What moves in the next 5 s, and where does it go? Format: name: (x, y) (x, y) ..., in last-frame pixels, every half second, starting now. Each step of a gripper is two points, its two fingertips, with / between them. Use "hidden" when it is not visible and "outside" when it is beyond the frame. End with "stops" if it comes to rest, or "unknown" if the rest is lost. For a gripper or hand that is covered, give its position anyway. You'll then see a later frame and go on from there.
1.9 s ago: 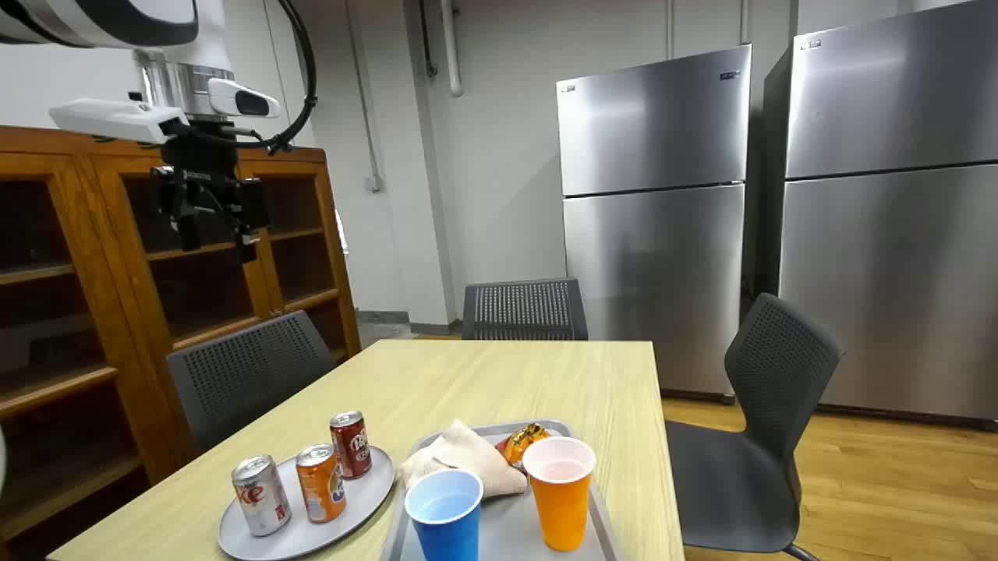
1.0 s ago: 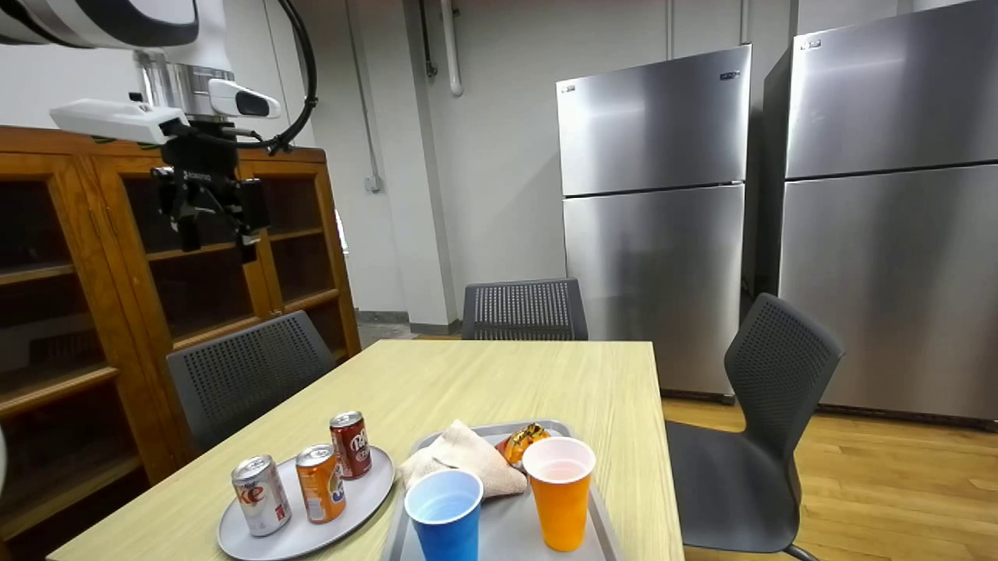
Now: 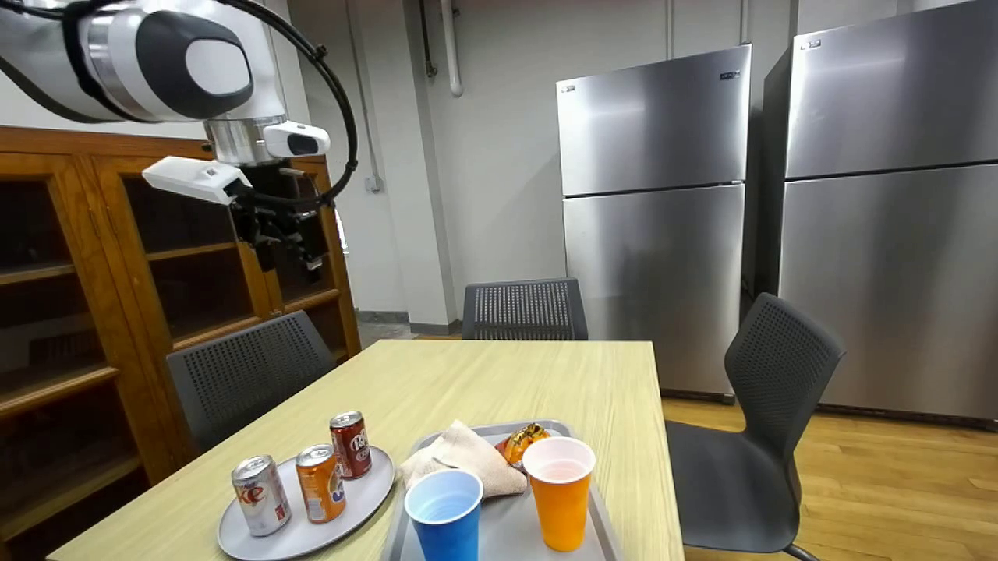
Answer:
gripper: (317, 281)/(274, 270) (355, 305)/(318, 294) (377, 327)/(345, 317) (388, 352)/(359, 340) (411, 373)/(384, 360) (436, 395)/(412, 383) (446, 418)/(424, 404) (453, 439)/(432, 425) (457, 457)/(437, 444) (465, 473)/(446, 460) (459, 478)/(452, 472)

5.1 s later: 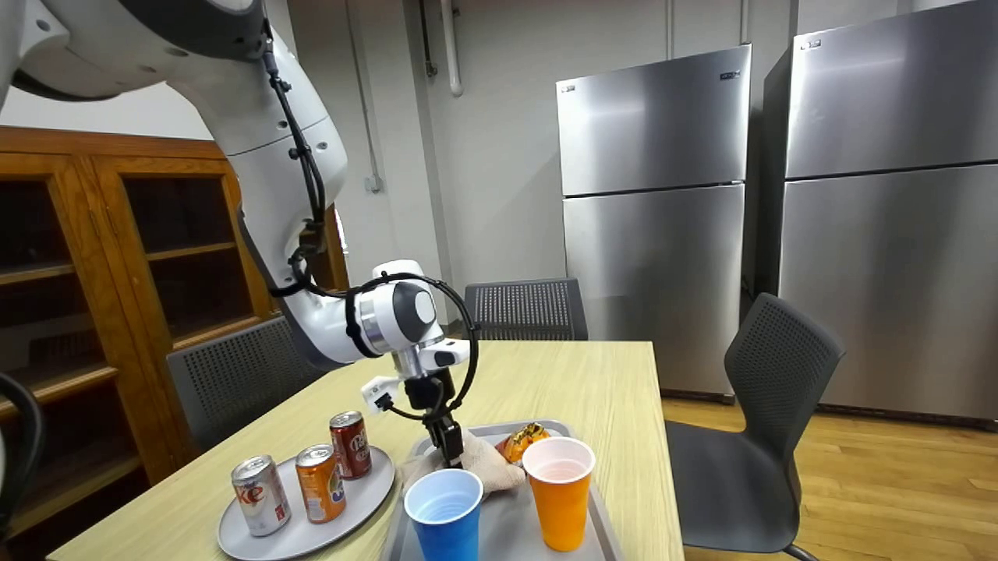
beige cloth: (462, 466) (463, 449) (454, 408) (429, 388) (413, 367) (405, 354) (405, 356) (406, 367) (408, 377) (409, 384) (411, 392)
gripper: (459, 476)/(453, 472) (459, 445)/(458, 444) (445, 389)/(444, 388) (416, 360)/(415, 359) (397, 331)/(396, 330) (391, 319)/(390, 318) (393, 318)/(392, 317) (398, 341)/(396, 340) (403, 364)/(402, 363) (408, 378)/(404, 375) (414, 373)/(401, 362)

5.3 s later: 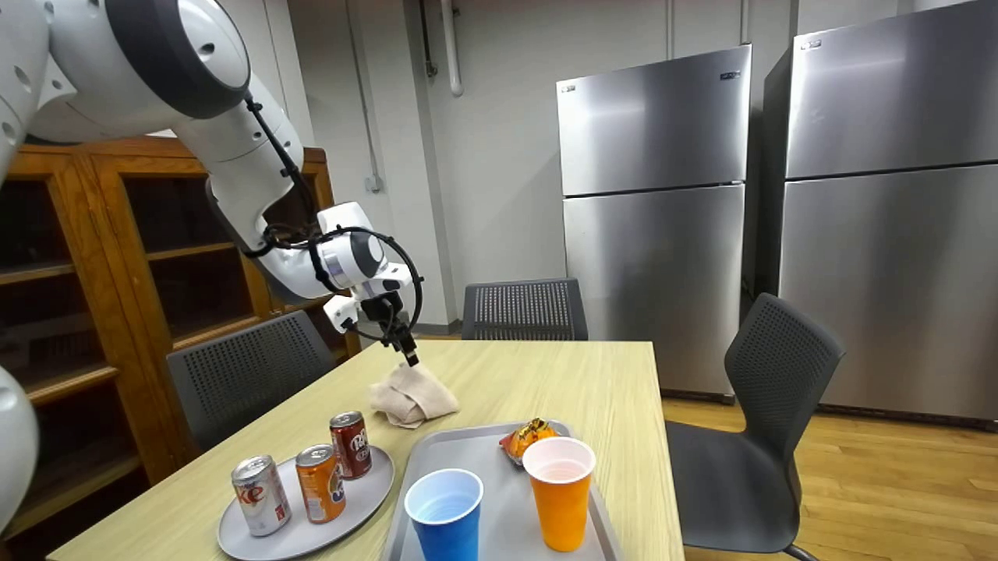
gripper: (416, 362)/(400, 350) (420, 344)/(405, 331) (427, 345)/(412, 331) (442, 353)/(426, 339) (469, 367)/(449, 355) (483, 390)/(465, 375) (497, 406)/(478, 390) (515, 414)/(496, 399) stops

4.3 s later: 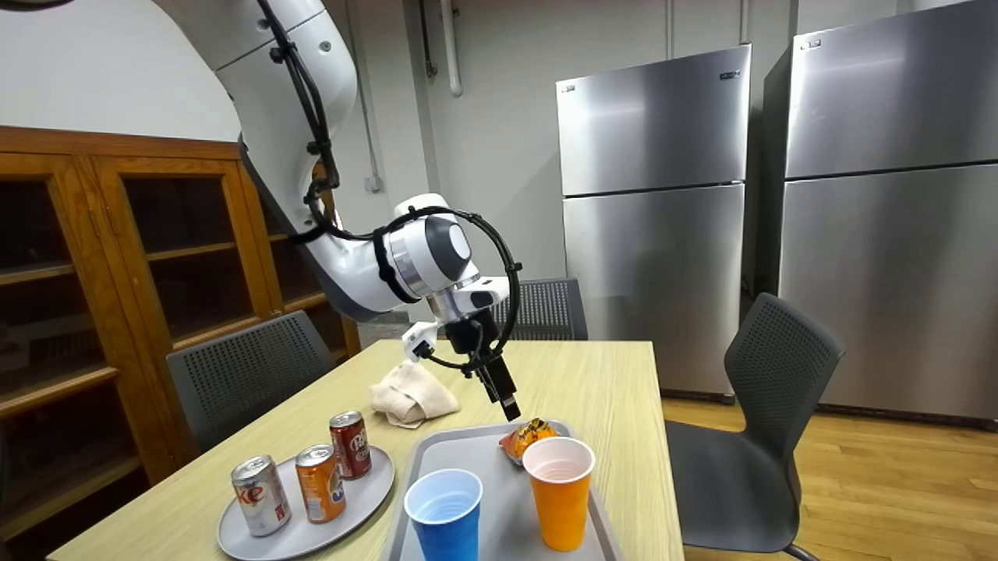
orange snack bag: (530, 443) (530, 443) (530, 443) (530, 443) (530, 443) (530, 443) (530, 441) (530, 440) (521, 422) (511, 402) (501, 383)
gripper: (516, 417)/(497, 402) (509, 413)/(488, 398) (519, 418)/(498, 403) (533, 427)/(512, 410) (535, 430)/(516, 412) (535, 432)/(520, 416) (531, 429)/(527, 424) (530, 425)/(530, 425) (526, 406)/(526, 406) (516, 379)/(516, 379) (499, 372)/(499, 372)

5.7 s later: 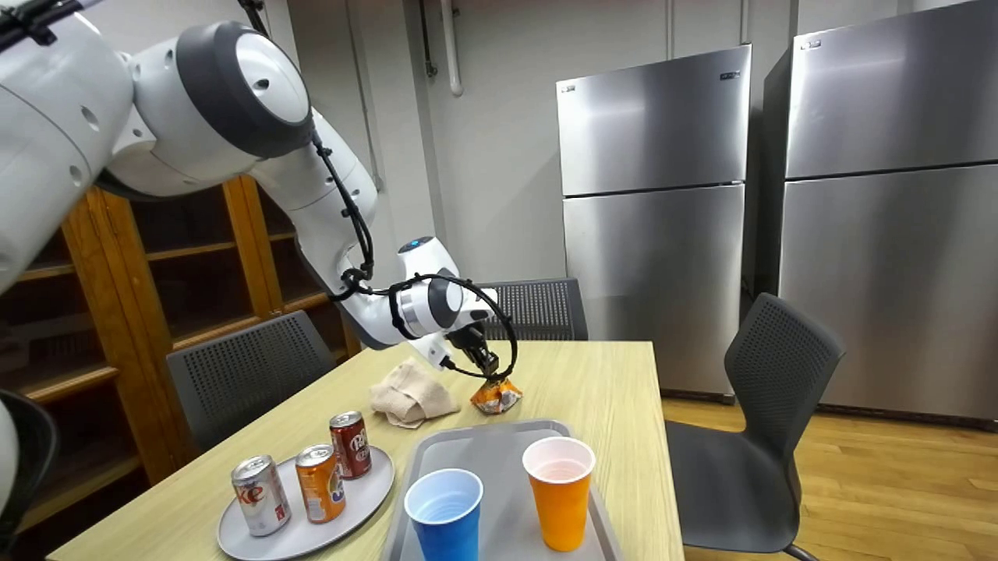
gripper: (495, 379)/(491, 377) (510, 369)/(492, 359) (516, 361)/(490, 349) (519, 361)/(490, 350) (524, 362)/(492, 353) (525, 364)/(490, 358) (520, 369)/(485, 363) (515, 393)/(483, 382) (533, 421)/(500, 405) (547, 432)/(515, 413) (547, 451)/(518, 427)

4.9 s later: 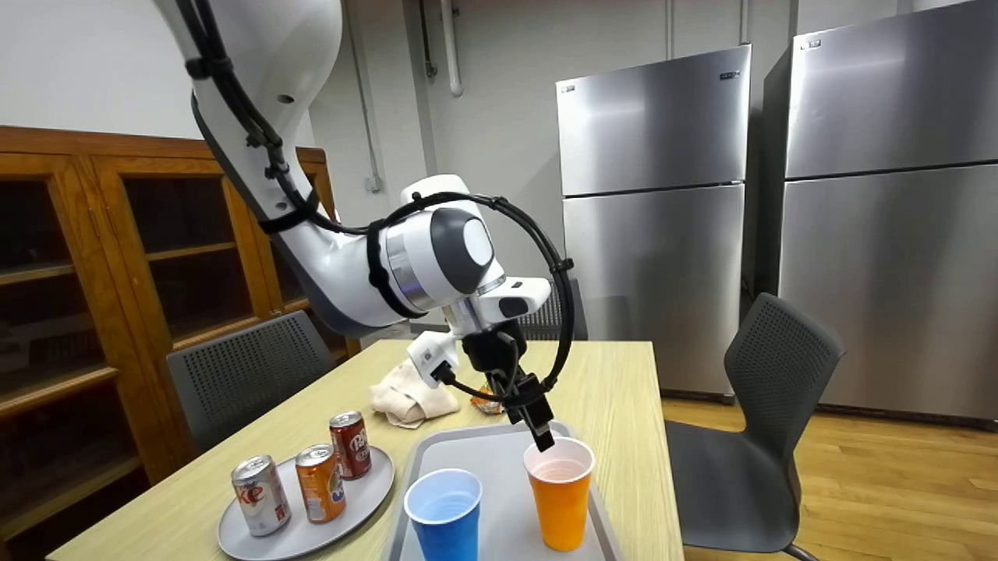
orange plastic cup: (560, 491) (560, 491) (560, 491) (563, 487) (563, 467) (560, 425) (556, 386) (552, 369) (548, 367) (546, 378) (542, 380)
gripper: (548, 445)/(517, 423) (549, 460)/(524, 432) (555, 463)/(535, 438) (558, 450)/(552, 443) (557, 433)/(556, 432) (553, 397)/(551, 396) (548, 357)/(546, 356) (539, 340)/(537, 340) (540, 347)/(538, 346) (537, 355)/(536, 355) (542, 350)/(528, 346)

